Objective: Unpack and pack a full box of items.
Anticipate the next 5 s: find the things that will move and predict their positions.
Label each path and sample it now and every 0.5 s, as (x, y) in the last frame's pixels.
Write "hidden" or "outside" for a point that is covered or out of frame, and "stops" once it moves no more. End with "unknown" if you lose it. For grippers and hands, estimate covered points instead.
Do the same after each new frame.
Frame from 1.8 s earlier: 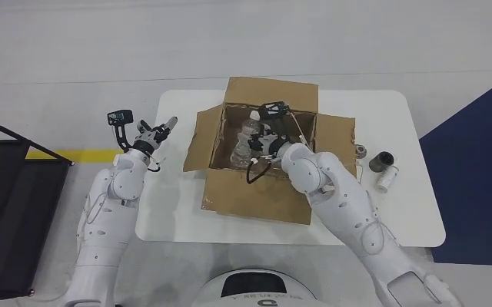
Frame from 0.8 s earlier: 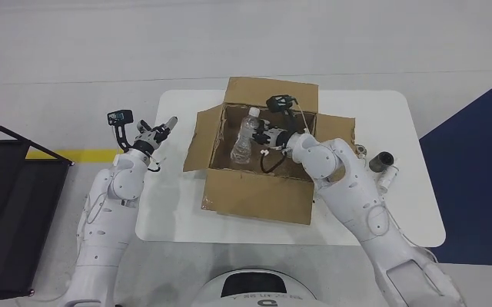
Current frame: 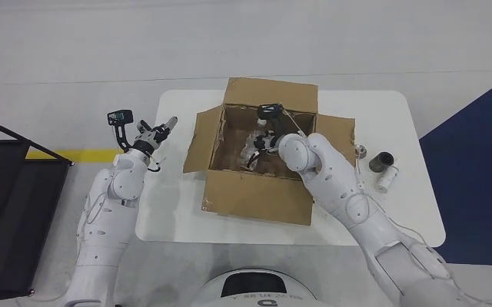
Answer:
cardboard box: (266, 152) (266, 152) (266, 152) (262, 153) (250, 153) (246, 152) (247, 151) (247, 151) (245, 151) stops
clear plastic water bottle: (254, 147) (254, 154) (251, 156) (236, 159) (221, 142) (238, 132) (275, 132) (311, 133) (316, 144) (318, 148) (334, 154)
robot's left gripper: (159, 123) (159, 123) (159, 123) (159, 123) (159, 123) (159, 123) (161, 127) (170, 128) (172, 123) stops
robot's right gripper: (260, 140) (259, 144) (256, 152) (238, 153) (217, 141) (265, 107) (342, 102) (339, 122) (320, 139) (311, 146) (349, 149)

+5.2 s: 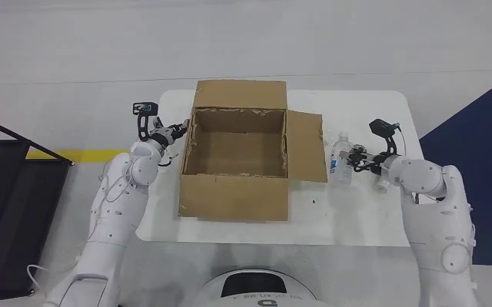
clear plastic water bottle: (341, 160) (334, 160) (327, 160) (321, 160) (320, 160) (318, 160) (314, 161) (326, 162) (350, 161) (353, 153) (329, 149)
robot's right gripper: (349, 155) (348, 161) (361, 151) (360, 151) (358, 157) (338, 168) (328, 170) (330, 171) (354, 170) (351, 160) (339, 154)

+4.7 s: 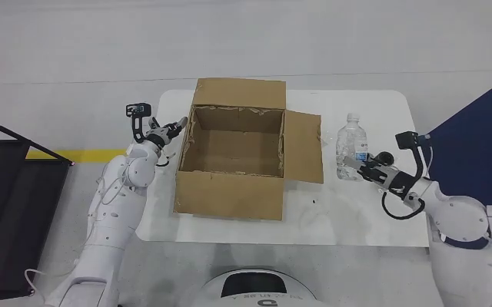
clear plastic water bottle: (352, 149) (314, 148) (275, 148) (245, 148) (247, 151) stops
small white spray bottle: (387, 177) (387, 177) (387, 177) (387, 177) (387, 177) (387, 177) (387, 177) (387, 177) (387, 177) (397, 169) (382, 158)
robot's right gripper: (354, 159) (300, 145) (256, 149) (249, 151) (270, 128) (309, 131) (371, 145) (391, 177) (389, 178) (393, 180) (401, 154)

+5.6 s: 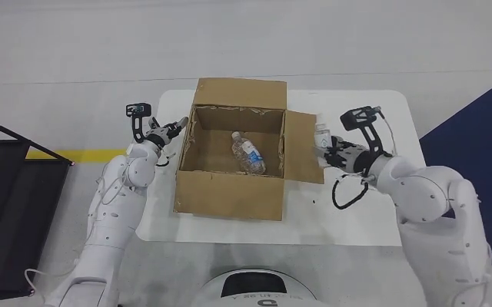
small white spray bottle: (323, 142) (285, 142) (254, 140) (259, 145) (262, 147) stops
dark metal cylinder: (377, 160) (377, 160) (377, 160) (377, 160) (377, 160) (377, 160) (377, 160) (377, 160) (377, 160) (374, 158) (370, 140)
robot's right gripper: (325, 147) (285, 147) (258, 144) (258, 140) (283, 128) (374, 125) (394, 148) (391, 159) (391, 158) (385, 159) (391, 140)

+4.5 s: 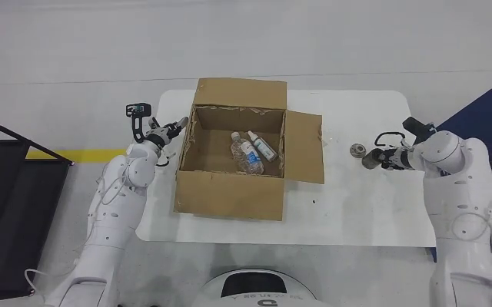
dark metal cylinder: (374, 158) (370, 140) (323, 119) (257, 140) (240, 148) (228, 154) stops
robot's right gripper: (385, 159) (391, 140) (335, 120) (266, 136) (239, 145) (232, 152) (227, 145) (281, 128) (361, 137) (363, 145) (360, 146)

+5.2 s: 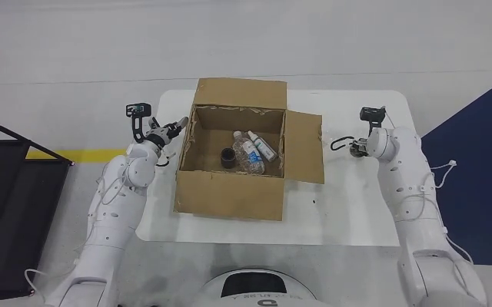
round metal flange: (357, 150) (359, 150) (357, 136) (330, 130) (279, 135) (243, 141) (244, 138) (247, 138) stops
robot's right gripper: (362, 146) (364, 147) (363, 135) (343, 125) (288, 128) (248, 137) (244, 134) (250, 135) (249, 125) (328, 120) (320, 134)

